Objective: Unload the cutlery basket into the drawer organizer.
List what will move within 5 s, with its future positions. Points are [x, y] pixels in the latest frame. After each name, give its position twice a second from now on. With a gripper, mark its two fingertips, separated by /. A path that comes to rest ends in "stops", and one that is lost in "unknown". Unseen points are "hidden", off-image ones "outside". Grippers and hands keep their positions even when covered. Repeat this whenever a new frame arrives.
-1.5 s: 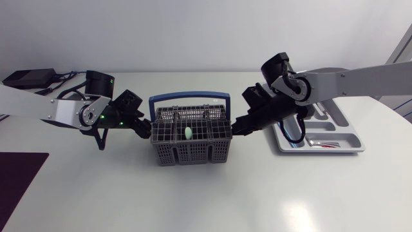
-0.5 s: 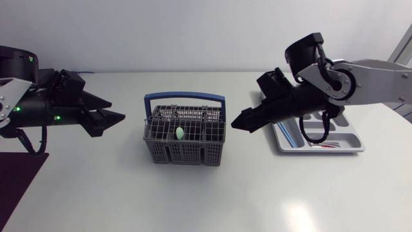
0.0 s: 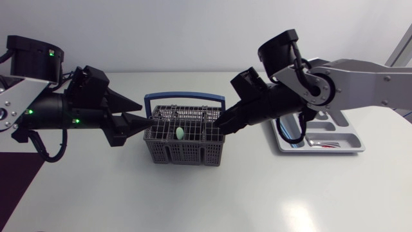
robot's left gripper: [144, 113]/[157, 130] [153, 118]/[166, 136] [156, 127]/[165, 138] [161, 134]/[162, 135] [158, 135]/[159, 135] [161, 133]/[161, 133] [161, 140]/[161, 140] [158, 136]/[161, 140] [158, 130]/[166, 140] [165, 141]/[167, 142] [163, 141]/[164, 142]
robot's right gripper: [214, 126]/[216, 124] [212, 132]/[212, 132] [208, 120]/[208, 120] [209, 123]/[209, 123] [210, 122]/[210, 122] [213, 125]/[213, 125] [213, 127]/[213, 127] [209, 133]/[209, 133] [209, 133]/[209, 133] [211, 137]/[211, 137] [213, 136]/[213, 136]

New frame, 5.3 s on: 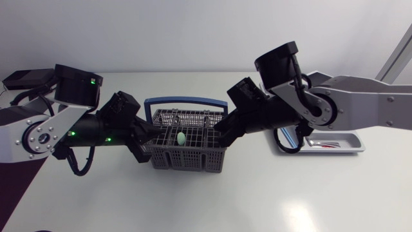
light green plastic spoon: [182, 146] [182, 146] [182, 146] [182, 146] [182, 146] [182, 146] [181, 146] [179, 141] [176, 131] [174, 119] [192, 129]
robot's left gripper: [162, 137]/[163, 138] [162, 135]/[163, 136] [171, 137]/[172, 139] [175, 133]/[181, 138] [173, 133]/[184, 142] [177, 136]/[187, 144] [180, 139]/[183, 141] [182, 139]/[183, 140] [176, 126]/[177, 126] [170, 109]/[171, 110] [188, 126]/[189, 127]
robot's right gripper: [214, 128]/[214, 128] [217, 129]/[219, 127] [229, 137]/[245, 124] [241, 145]/[259, 129] [246, 148]/[264, 132] [252, 147]/[270, 131] [254, 149]/[272, 133] [255, 149]/[272, 132] [256, 151]/[274, 135] [257, 146]/[274, 127] [253, 148]/[268, 123]

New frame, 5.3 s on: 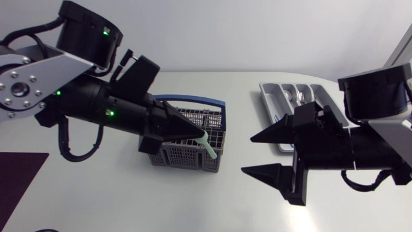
light green plastic spoon: [206, 144] [215, 155] [223, 166] [236, 173] [265, 164] [294, 155] [315, 141] [328, 129] [326, 137] [324, 143] [325, 143]
robot's left gripper: [204, 142]/[204, 143] [222, 162]/[223, 163] [228, 171]/[229, 172] [227, 168]/[229, 173] [205, 134]/[216, 150] [176, 123]/[190, 136] [161, 122]/[175, 134] [156, 122]/[171, 134] [151, 120]/[166, 131] [143, 119]/[158, 130] [123, 121]/[138, 130]
robot's right gripper: [239, 173]/[250, 141] [228, 190]/[233, 156] [226, 183]/[228, 169] [227, 179]/[227, 178] [257, 172]/[257, 172] [295, 161]/[295, 161] [318, 146]/[318, 146] [331, 132]/[331, 132] [330, 141]/[331, 136] [329, 148]/[335, 128] [299, 145]/[311, 119]

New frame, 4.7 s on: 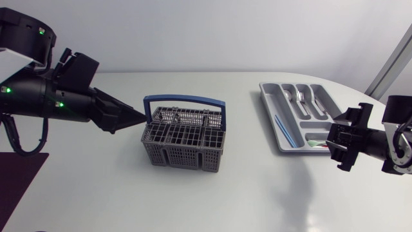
grey cutlery basket with blue handle: [184, 135] [184, 135] [185, 135] [185, 134] [186, 133] [191, 129] [193, 127] stops
robot's left gripper: [133, 115]/[148, 126] [123, 121]/[138, 130] [133, 136]/[146, 145] [143, 140]/[156, 150] [147, 139]/[160, 150] [152, 136]/[164, 146] [156, 135]/[169, 145] [156, 134]/[168, 144] [154, 133]/[167, 143] [137, 112]/[154, 124] [104, 104]/[127, 118]
robot's right gripper: [324, 144]/[332, 120] [280, 144]/[293, 120] [236, 157]/[249, 134] [219, 162]/[232, 140] [219, 152]/[234, 133] [224, 144]/[239, 127] [225, 143]/[240, 127] [224, 144]/[239, 127] [224, 147]/[239, 129] [240, 131]/[260, 110] [277, 127]/[303, 108]

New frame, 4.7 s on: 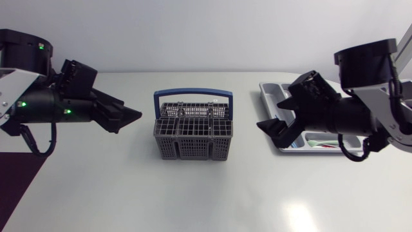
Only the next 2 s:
robot's left gripper: [124, 108]/[144, 121] [94, 104]/[120, 118] [77, 112]/[108, 127] [61, 124]/[96, 136] [55, 139]/[91, 144]
robot's right gripper: [257, 127]/[279, 107] [287, 127]/[315, 109] [306, 131]/[339, 115] [316, 136]/[354, 124] [322, 142]/[360, 138]

